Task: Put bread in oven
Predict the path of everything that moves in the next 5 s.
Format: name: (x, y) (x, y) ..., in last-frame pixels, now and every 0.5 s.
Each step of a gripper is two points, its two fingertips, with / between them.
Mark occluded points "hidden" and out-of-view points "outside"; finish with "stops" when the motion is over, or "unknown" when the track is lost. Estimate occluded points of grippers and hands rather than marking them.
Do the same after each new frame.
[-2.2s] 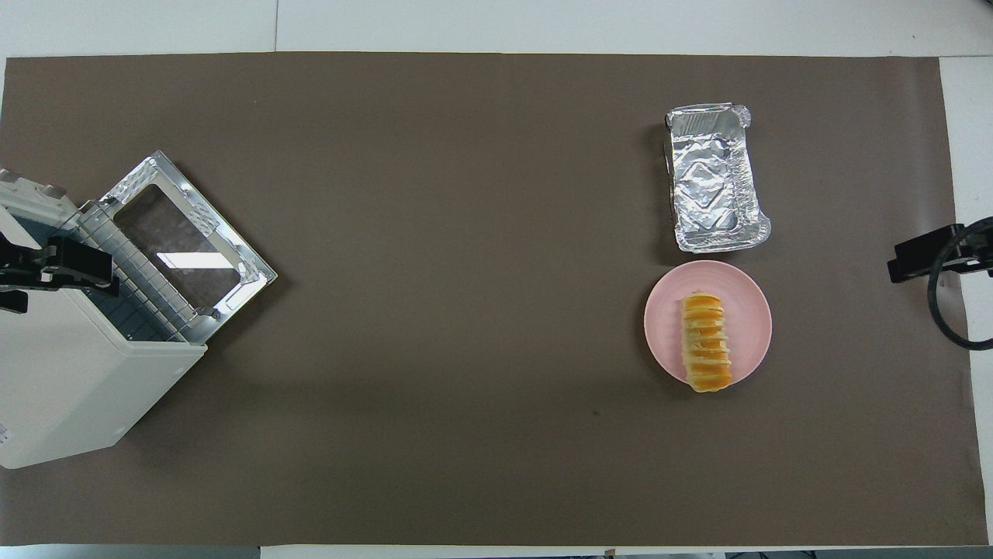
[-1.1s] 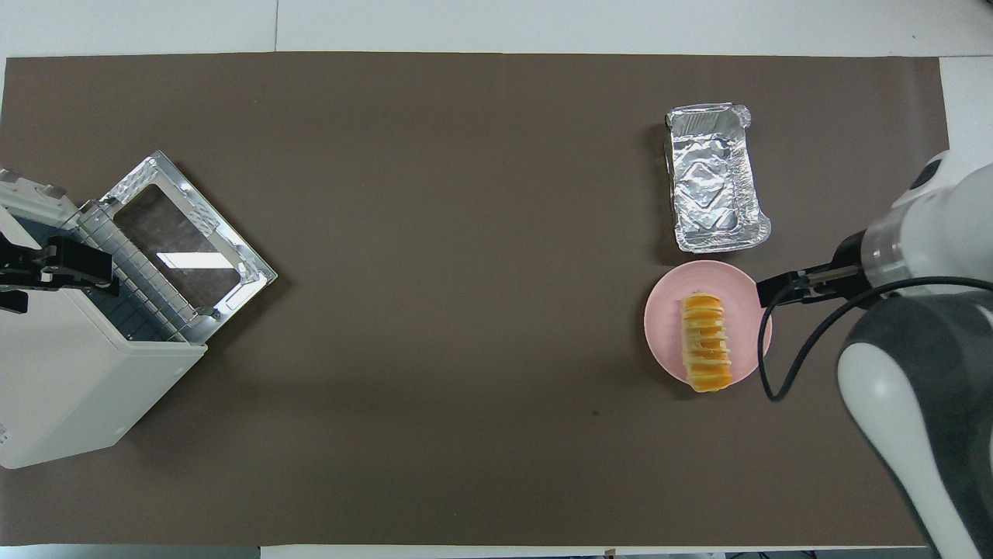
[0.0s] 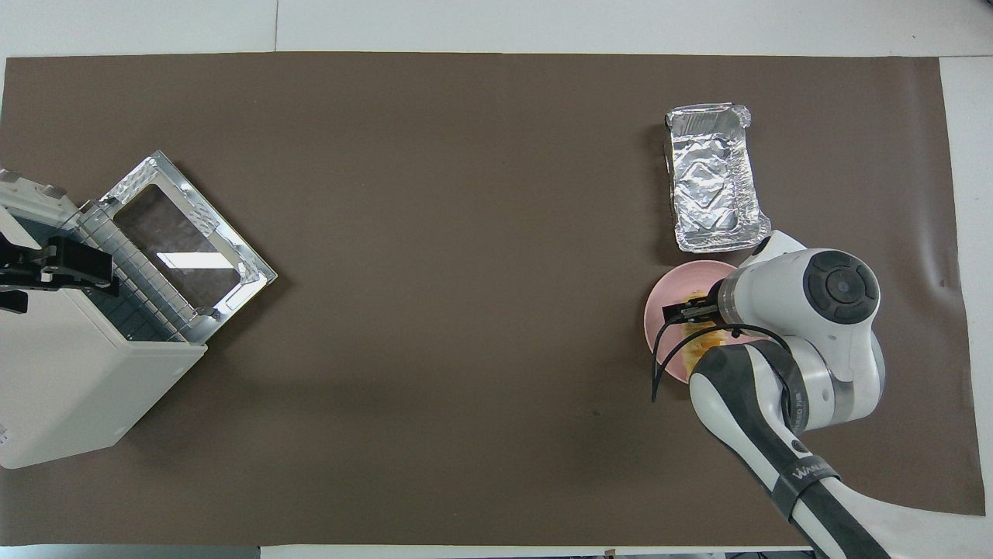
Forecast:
ridged golden bread: (706, 342) (707, 341) (729, 314) (750, 217) (713, 187) (709, 190) (708, 191) (708, 191) (715, 199) (632, 215) (492, 241)
aluminium foil tray: (715, 177) (715, 177) (715, 177) (715, 177) (715, 177) (717, 179) (715, 183) (715, 183) (720, 190) (634, 204) (491, 232)
robot's right gripper: (727, 303)/(675, 312) (707, 304)/(690, 307) (736, 253)/(729, 255) (744, 166)/(737, 167) (716, 148)/(710, 149) (735, 153)/(703, 157) (776, 139)/(721, 146) (774, 153)/(729, 163) (748, 158)/(745, 159) (720, 161)/(719, 161) (495, 210)/(494, 210)

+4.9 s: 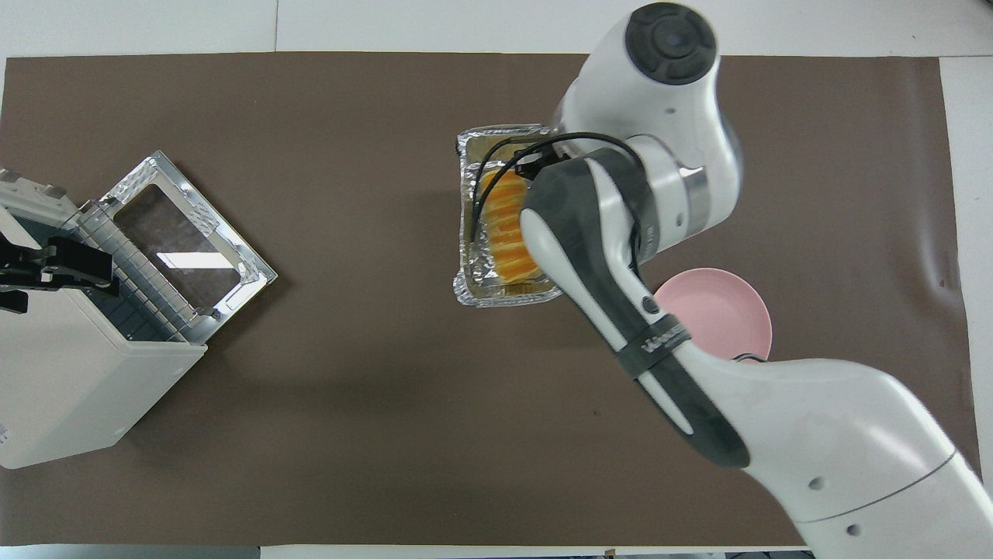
ridged golden bread: (511, 227) (447, 277) (455, 286) (455, 286) (455, 286) (455, 286) (455, 286) (455, 288) (335, 260) (213, 253) (149, 259)
aluminium foil tray: (511, 216) (444, 272) (452, 279) (452, 279) (452, 279) (452, 279) (452, 279) (452, 281) (325, 257) (200, 251) (135, 254)
robot's left gripper: (109, 287)/(22, 302) (109, 287)/(22, 302) (109, 287)/(22, 302) (194, 275)/(110, 286) (452, 240)/(387, 255) (516, 265)/(461, 278) (511, 286)/(483, 293) (493, 291)/(492, 292) (386, 233)/(385, 234) (244, 226)/(243, 227) (169, 232)/(168, 232)
robot's right gripper: (549, 180)/(548, 180) (485, 238)/(484, 238) (516, 244)/(482, 244) (685, 195)/(621, 196) (894, 219)/(818, 226) outside/(917, 319) (991, 280)/(902, 287) (987, 274)/(898, 280) (990, 273)/(900, 279) (991, 269)/(903, 274) outside/(917, 266)

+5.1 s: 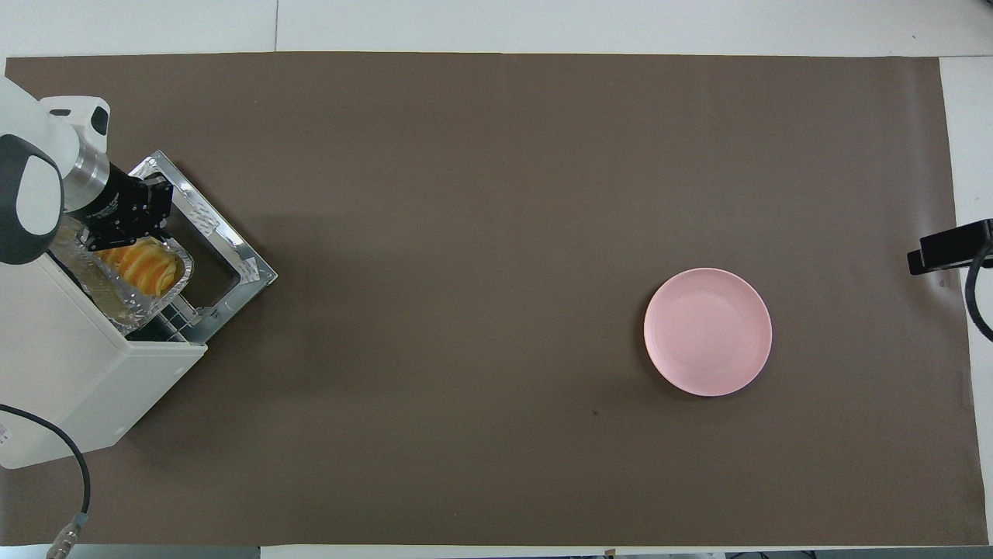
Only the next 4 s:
ridged golden bread: (132, 261) (110, 272) stops
aluminium foil tray: (118, 255) (98, 260) stops
robot's left gripper: (154, 233)/(153, 234) (132, 248)/(131, 248) (139, 255)/(138, 256) (139, 256)/(137, 258) (134, 221)/(93, 248) (62, 217)/outside (49, 273)/outside (83, 280)/outside (110, 275)/(22, 279)

